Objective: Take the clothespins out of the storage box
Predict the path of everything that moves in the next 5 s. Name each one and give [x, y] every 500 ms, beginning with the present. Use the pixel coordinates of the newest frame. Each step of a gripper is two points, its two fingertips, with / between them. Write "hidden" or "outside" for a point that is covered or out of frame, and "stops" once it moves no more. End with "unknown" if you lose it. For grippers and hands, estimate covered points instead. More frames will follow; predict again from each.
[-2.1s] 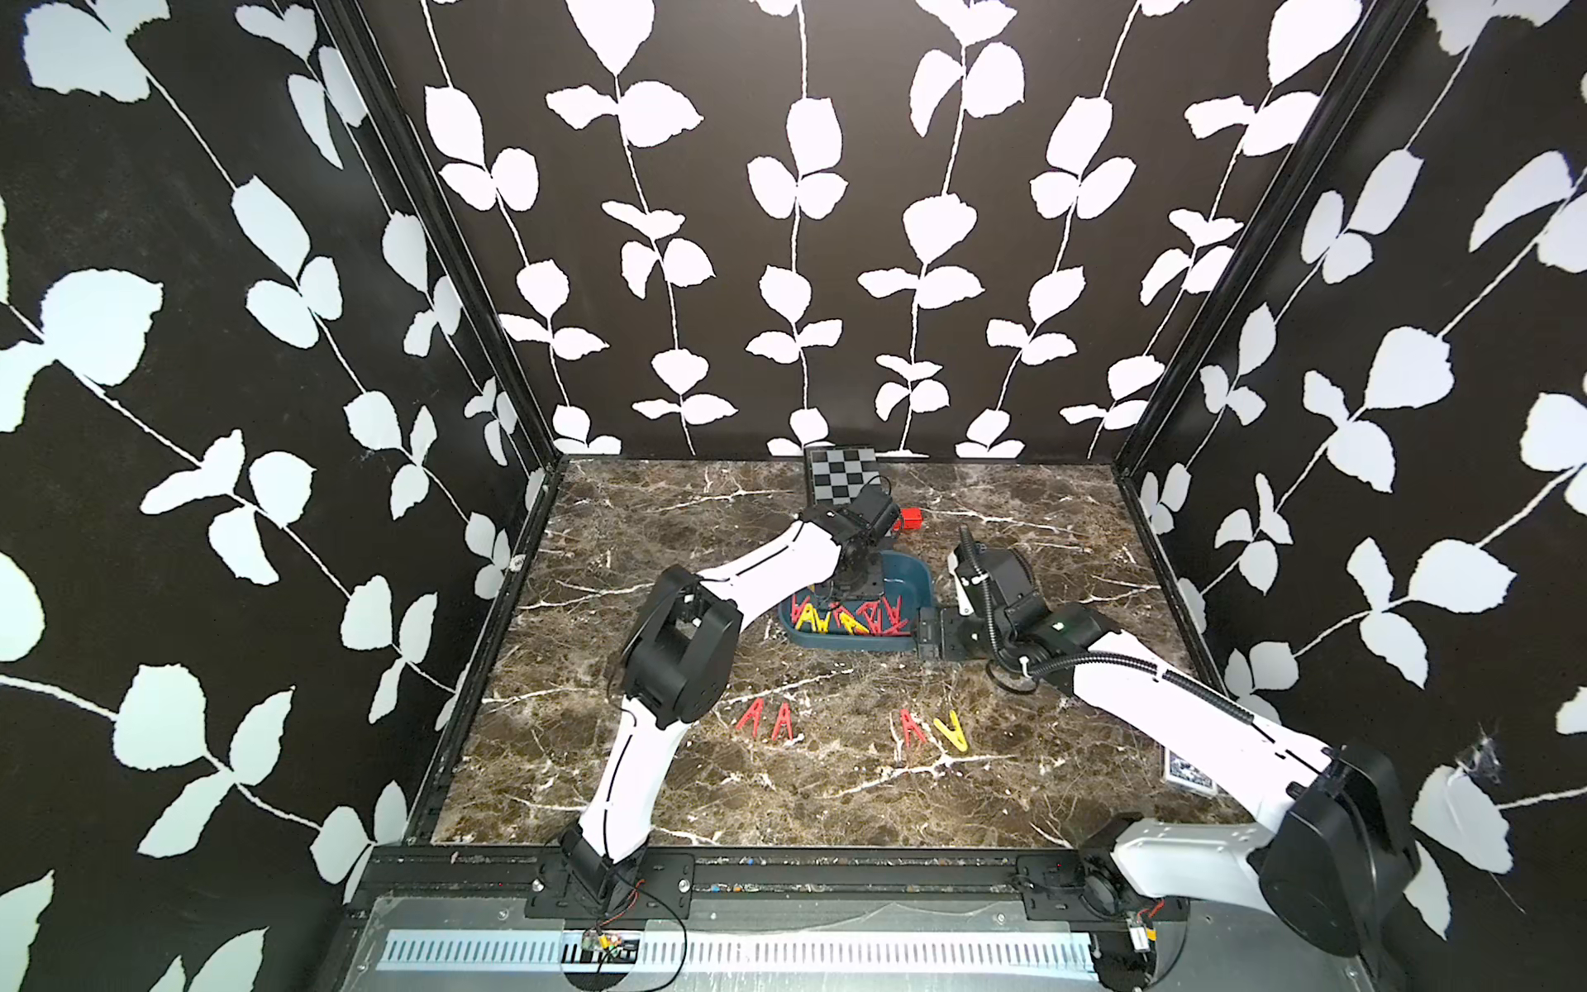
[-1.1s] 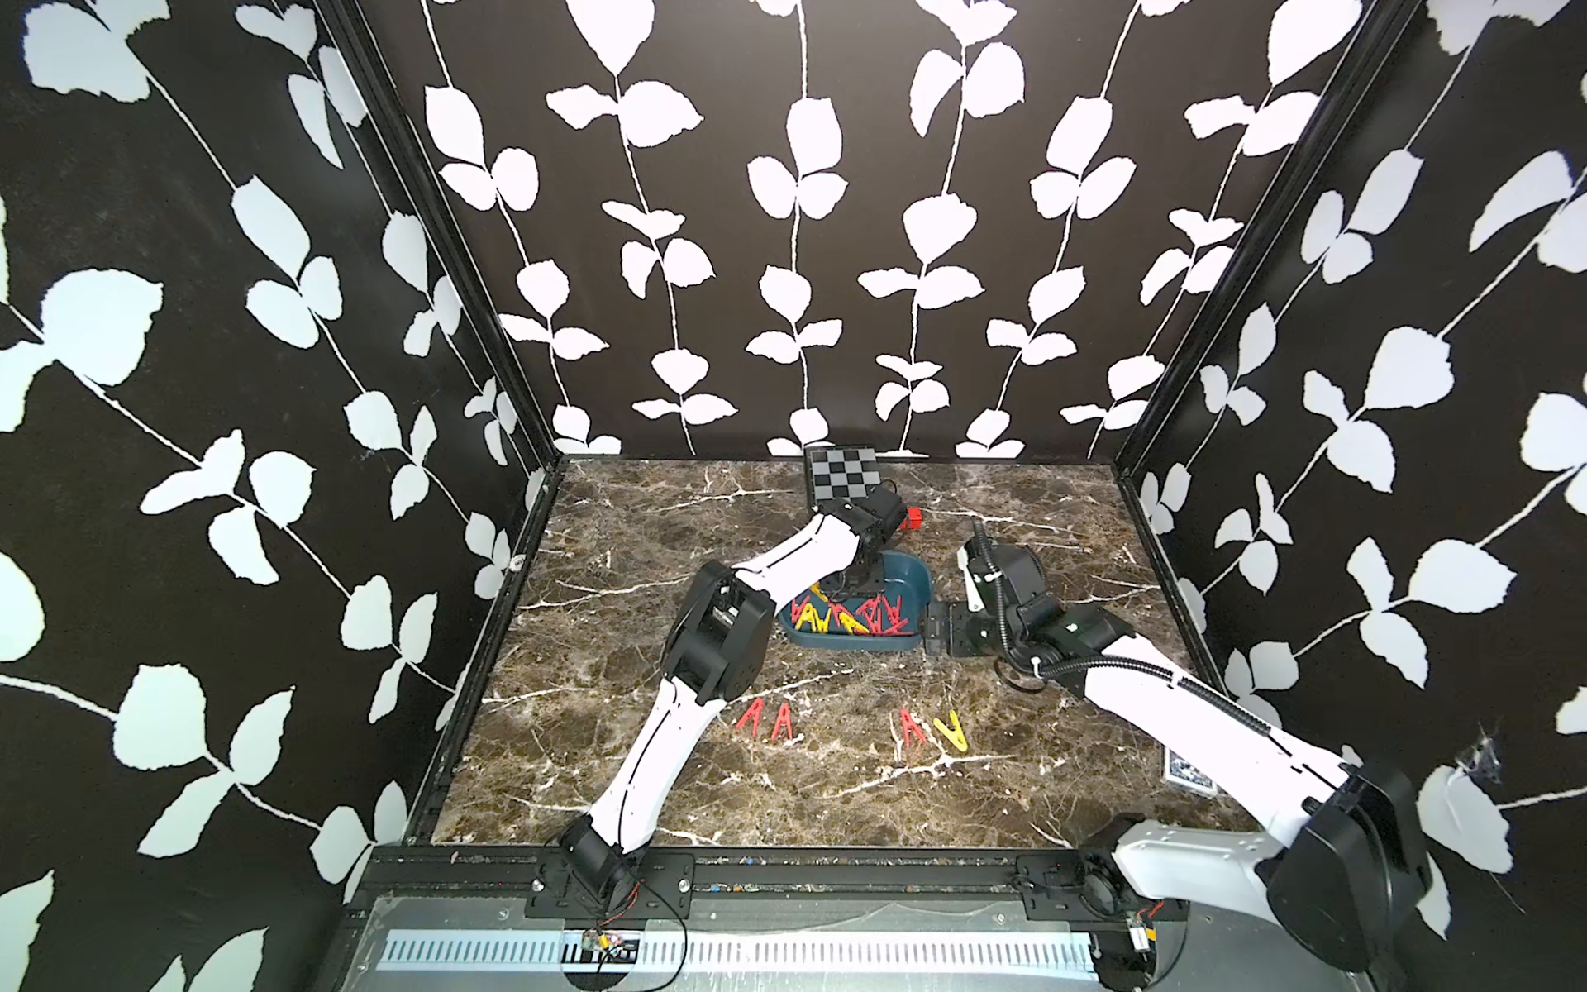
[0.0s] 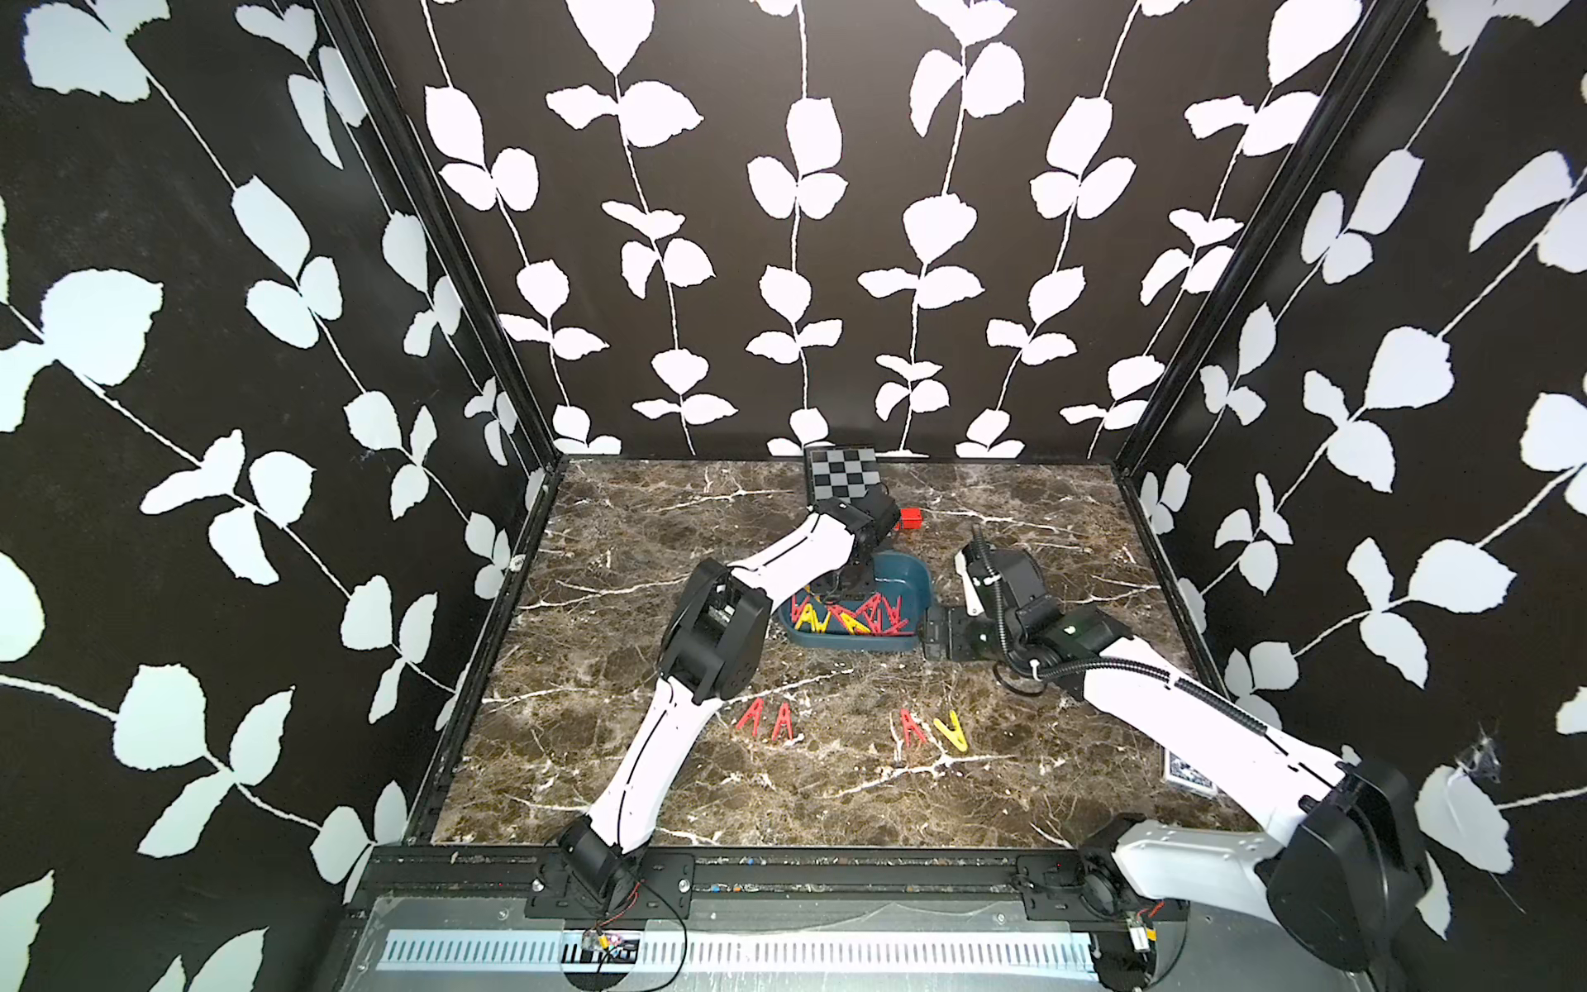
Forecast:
red clothespin: [828, 610] [827, 609] [825, 606] [822, 599] hidden hidden hidden hidden [816, 734] stops
left gripper: [826, 598]/[843, 603] [815, 599]/[831, 604] [814, 600]/[827, 604] [816, 596]/[826, 599] [804, 624]/[814, 626] [800, 672]/[811, 675] [807, 718]/[819, 720] [807, 722]/[822, 725] [804, 715]/[825, 719] [806, 680]/[819, 672] [808, 635]/[811, 610]
right gripper: [927, 618]/[927, 652] [924, 619]/[924, 653] [922, 621]/[922, 656] [919, 622]/[919, 657] [913, 620]/[913, 654] [905, 622]/[905, 656] [897, 629]/[897, 661] [885, 626]/[886, 658] [875, 620]/[877, 652] [875, 609]/[881, 634] [879, 600]/[893, 613]

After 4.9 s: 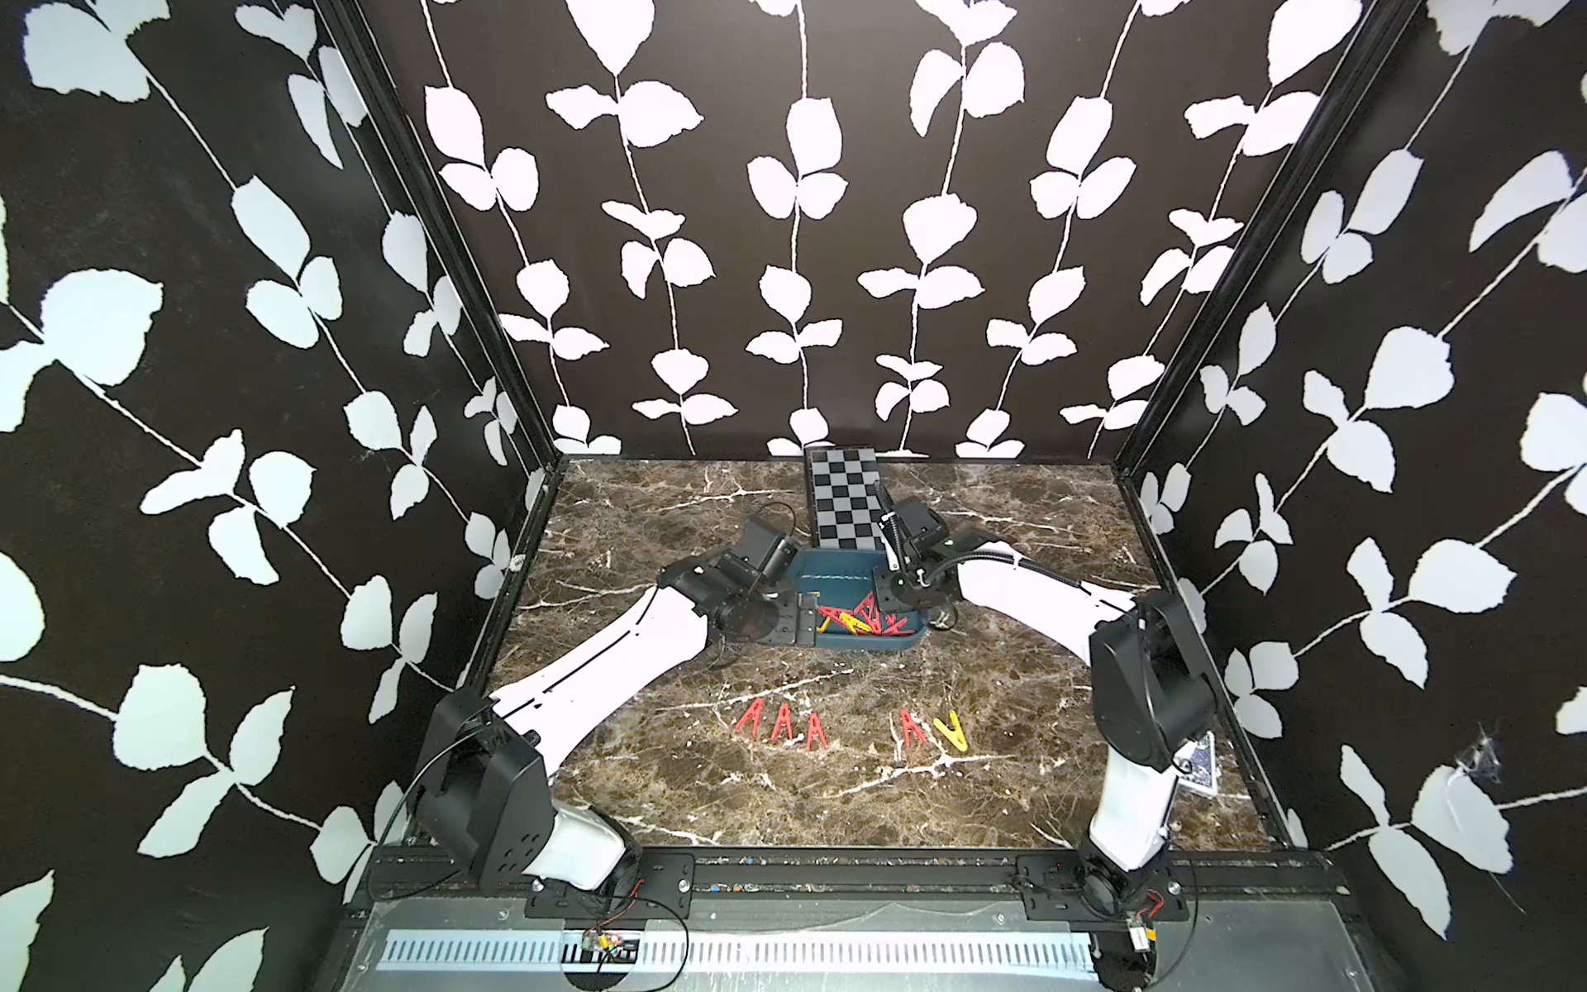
red clothespin: [888, 615] [888, 616] [888, 618] [888, 618] [888, 618] [888, 617] [888, 615] [890, 615] [898, 610] [890, 692] [886, 711]
right gripper: [880, 598]/[893, 613] [873, 605]/[891, 614] [868, 605]/[885, 613] [873, 603]/[890, 610] [883, 605]/[900, 613] [878, 606]/[894, 613] [879, 603]/[893, 608] [883, 605]/[893, 608] [893, 600]/[903, 603] [883, 684]/[893, 684] [880, 704]/[890, 704]

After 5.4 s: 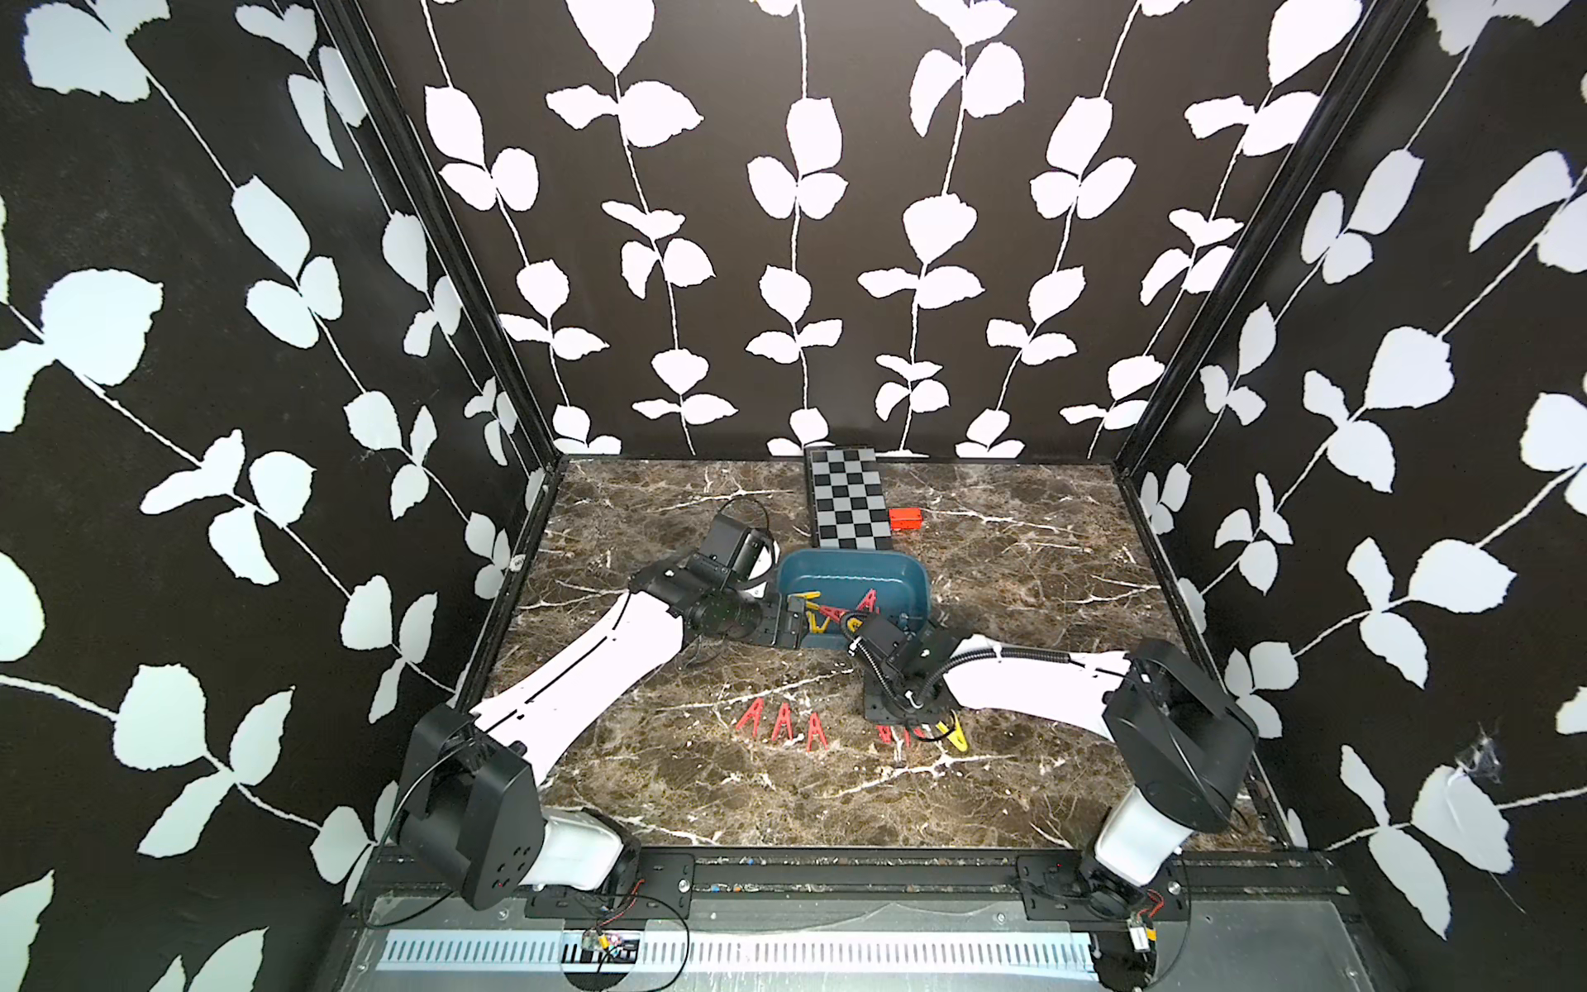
left gripper: [796, 645]/[803, 618] [801, 637]/[806, 610] [803, 613]/[821, 605] [829, 614]/[848, 608] [854, 618]/[873, 613] [858, 618]/[873, 613] [858, 616]/[868, 612] [842, 608]/[852, 606] [829, 670]/[839, 670] [837, 723]/[847, 723] [846, 742]/[856, 742]
right gripper: [878, 722]/[888, 722] [865, 699]/[885, 699] [893, 618]/[893, 645] [909, 603]/[909, 632] [921, 593]/[921, 622] [925, 593]/[925, 622] [924, 593]/[924, 622] [920, 593]/[920, 622] [918, 602]/[918, 632] [917, 614]/[917, 644] [919, 620]/[919, 650]

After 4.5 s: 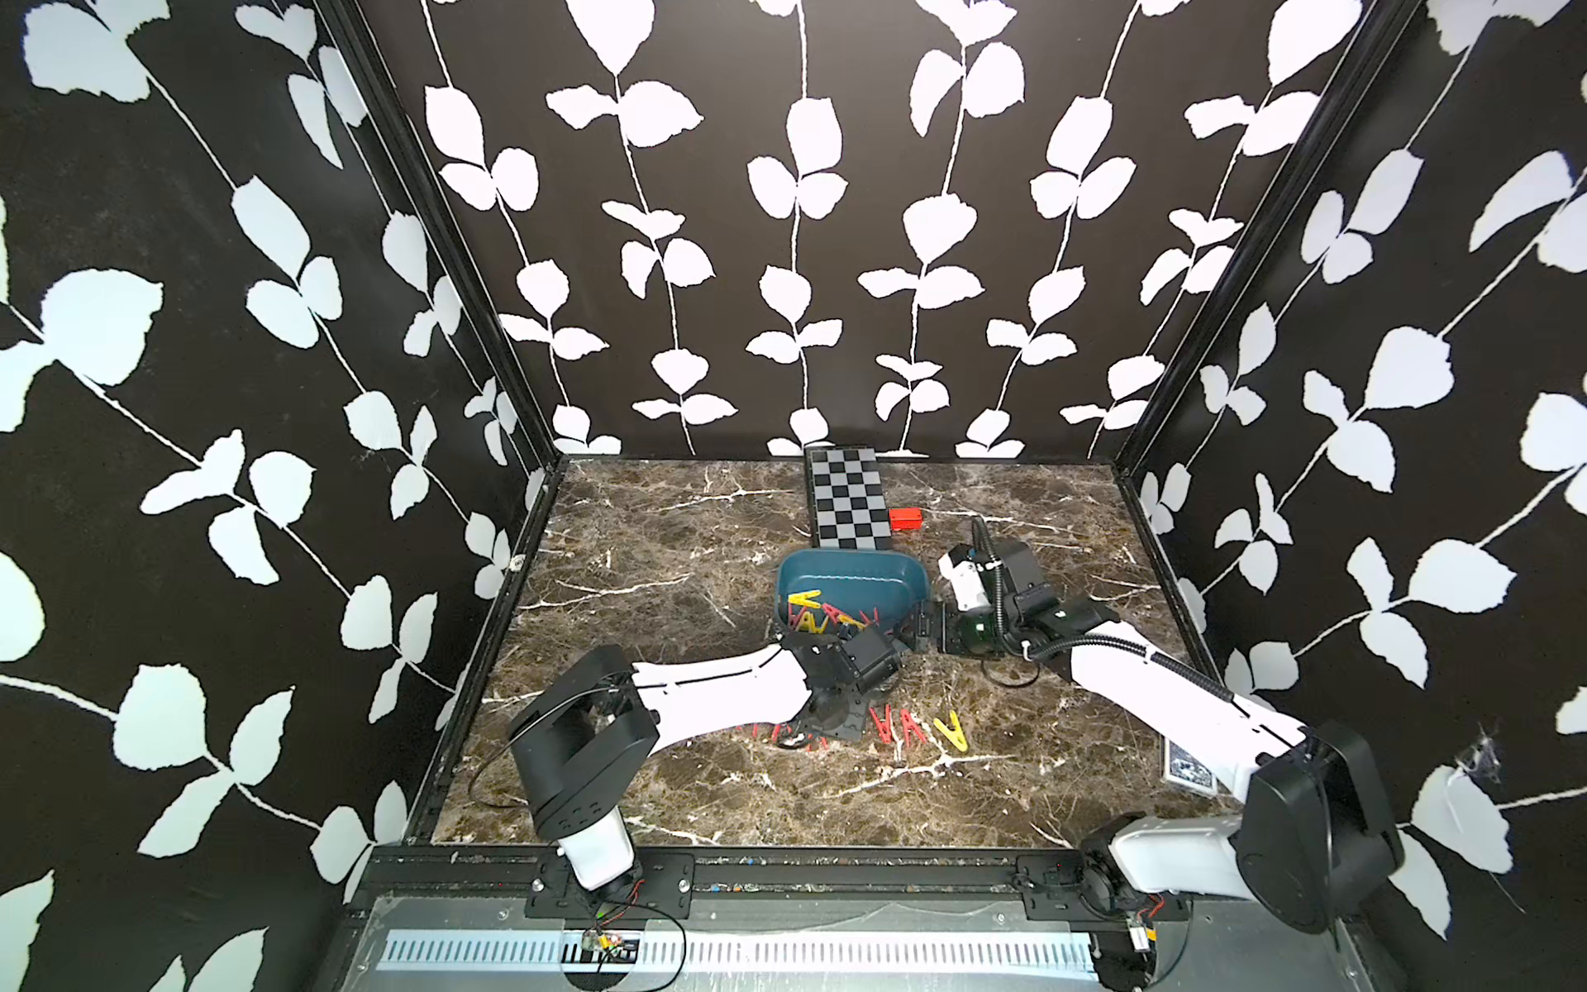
left gripper: [838, 727]/[848, 727] [846, 742]/[856, 742] [843, 734]/[857, 734] [832, 705]/[852, 705] [808, 641]/[830, 641] [804, 599]/[826, 602] [806, 593]/[828, 596] [801, 597]/[821, 600] [799, 598]/[816, 600] [805, 598]/[816, 600] [794, 586]/[804, 589]
right gripper: [917, 615]/[917, 645] [919, 620]/[919, 650] [914, 617]/[914, 647] [902, 608]/[902, 638] [879, 591]/[882, 621] [870, 580]/[872, 608] stops

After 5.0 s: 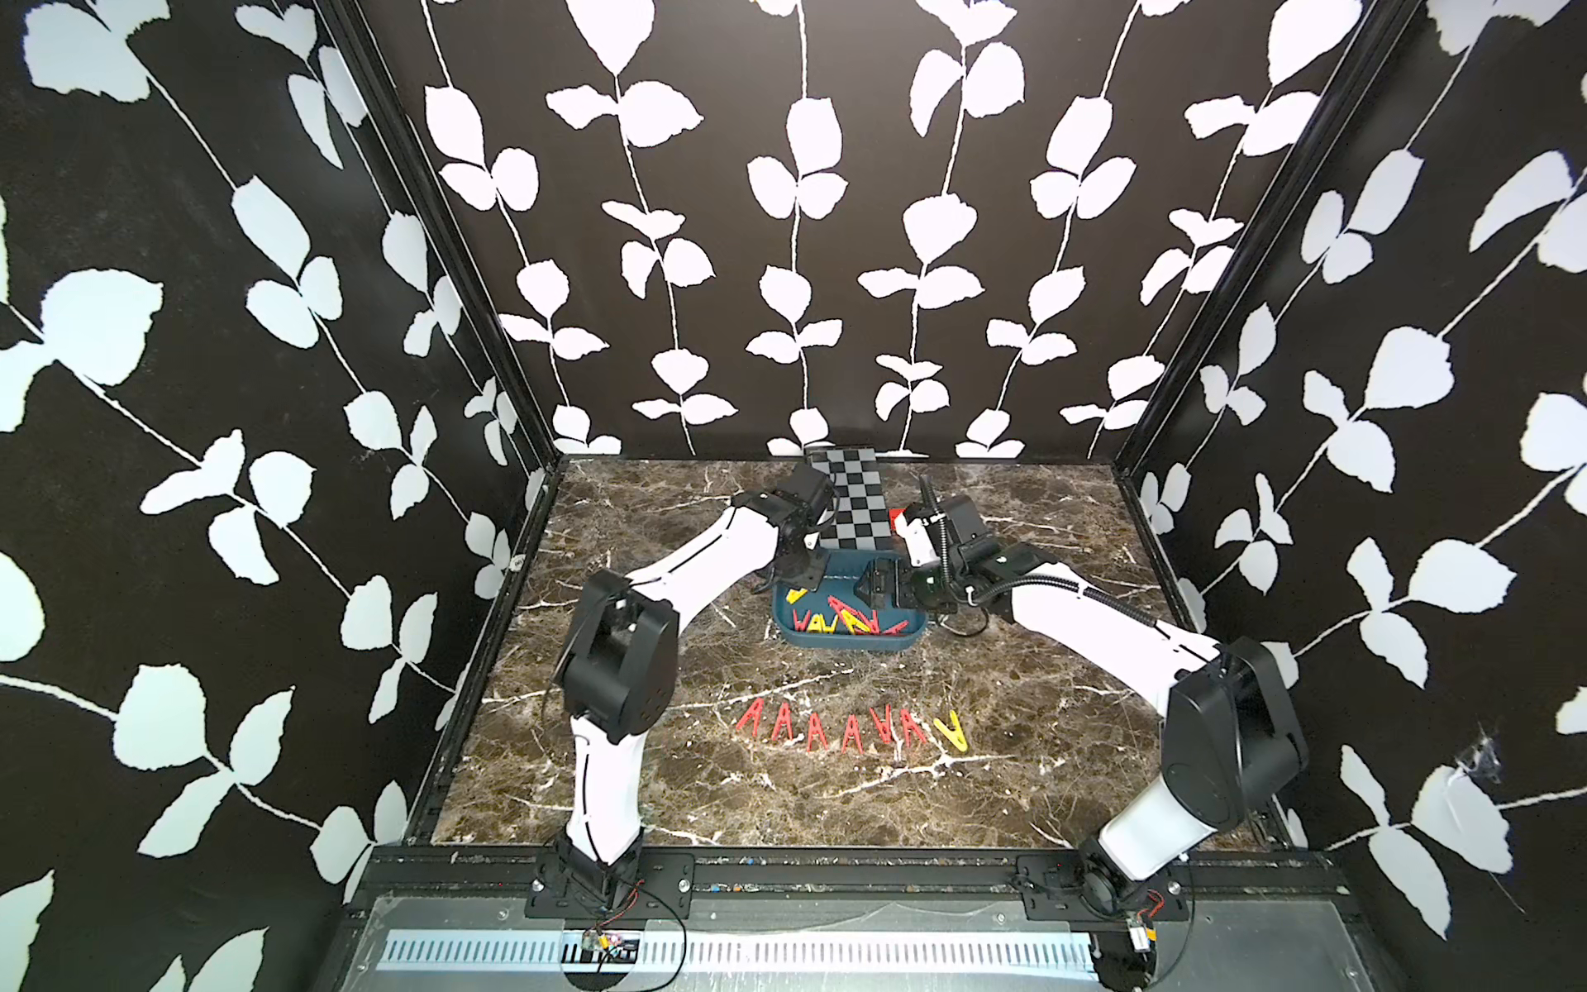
yellow clothespin: [796, 593] [769, 637] [761, 665] [774, 670] stops
left gripper: [793, 585]/[803, 588] [766, 630]/[776, 632] [759, 657]/[769, 660] [771, 662]/[781, 665] [771, 665]/[784, 667] [787, 637]/[802, 631] [794, 615]/[811, 605] stops
right gripper: [863, 575]/[865, 605] [843, 590]/[848, 618] [831, 590]/[836, 618] [831, 593]/[836, 620] [833, 593]/[843, 615] [841, 602]/[854, 620] [844, 608]/[859, 621] [842, 607]/[859, 618] [848, 602]/[862, 609] [858, 599]/[868, 600] [863, 598]/[873, 598]

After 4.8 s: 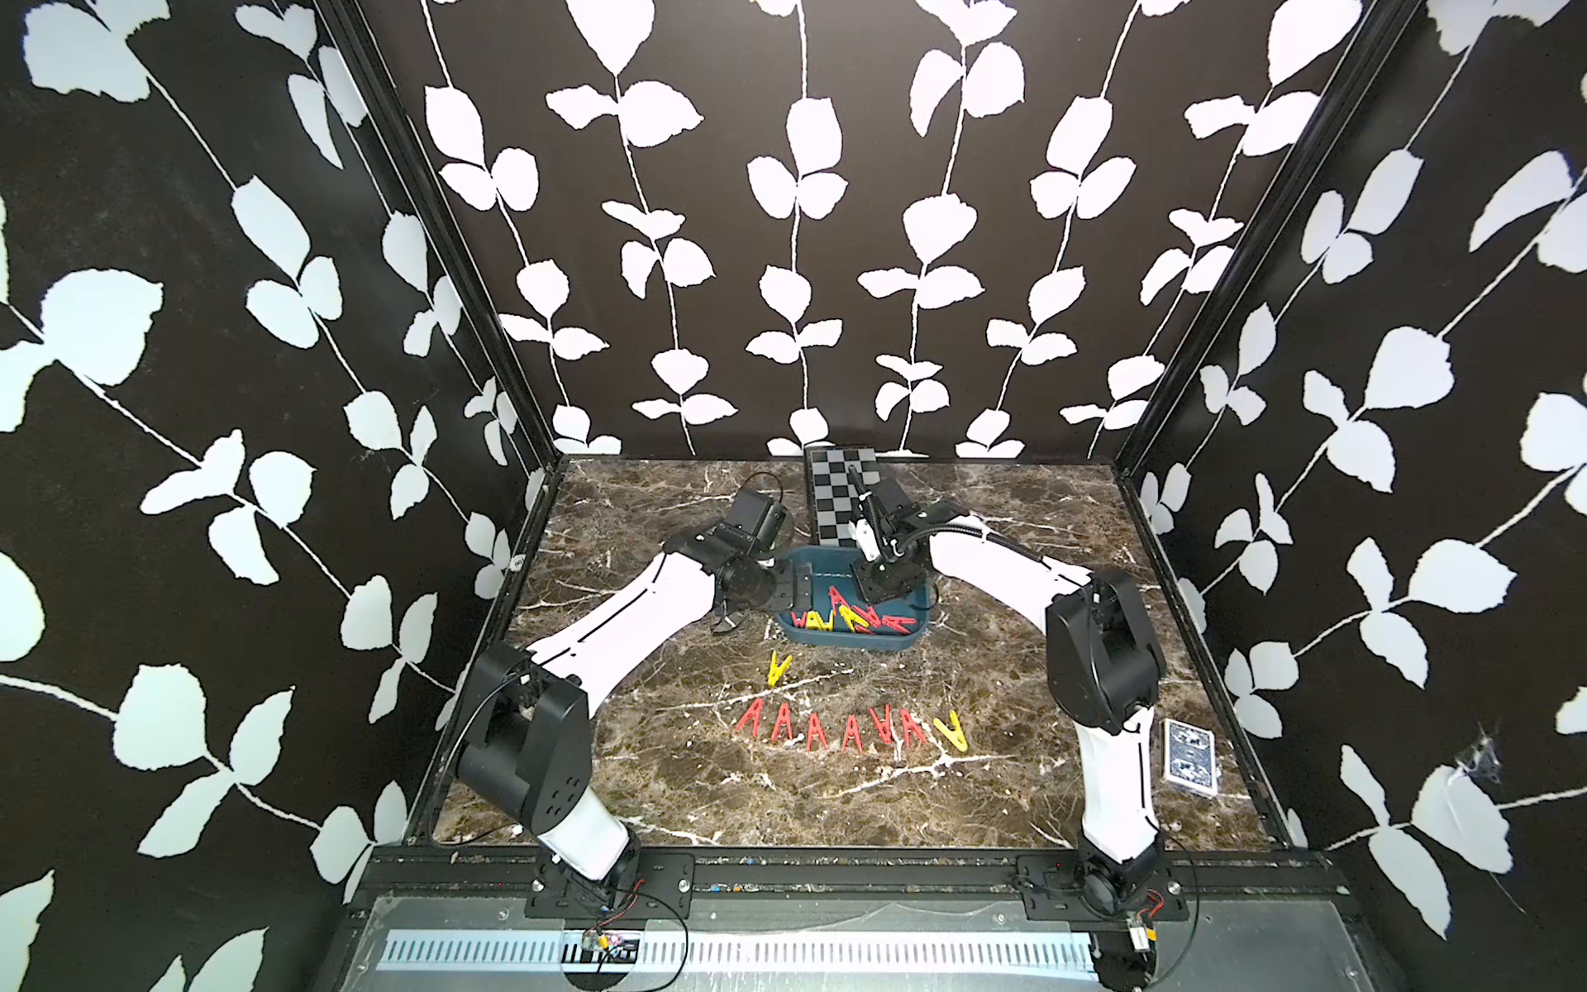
red clothespin: [870, 613] [871, 605] [872, 598] [874, 596] [850, 631] [822, 658] [812, 671] stops
left gripper: [791, 608]/[808, 598] [793, 608]/[810, 598] [795, 608]/[812, 598] [795, 608]/[812, 598] [780, 613]/[788, 586] [757, 632]/[758, 599] [748, 644]/[748, 611] [746, 650]/[746, 616] [748, 649]/[750, 616] [769, 630]/[778, 608] [791, 611]/[806, 600]
right gripper: [863, 600]/[873, 600] [863, 594]/[873, 594] [863, 588]/[873, 588] [865, 586]/[875, 586] [845, 620]/[855, 620] [815, 648]/[825, 648] [806, 663]/[816, 663] [806, 673]/[817, 673] [811, 667]/[825, 669] [838, 631]/[846, 643] [864, 595]/[868, 616]

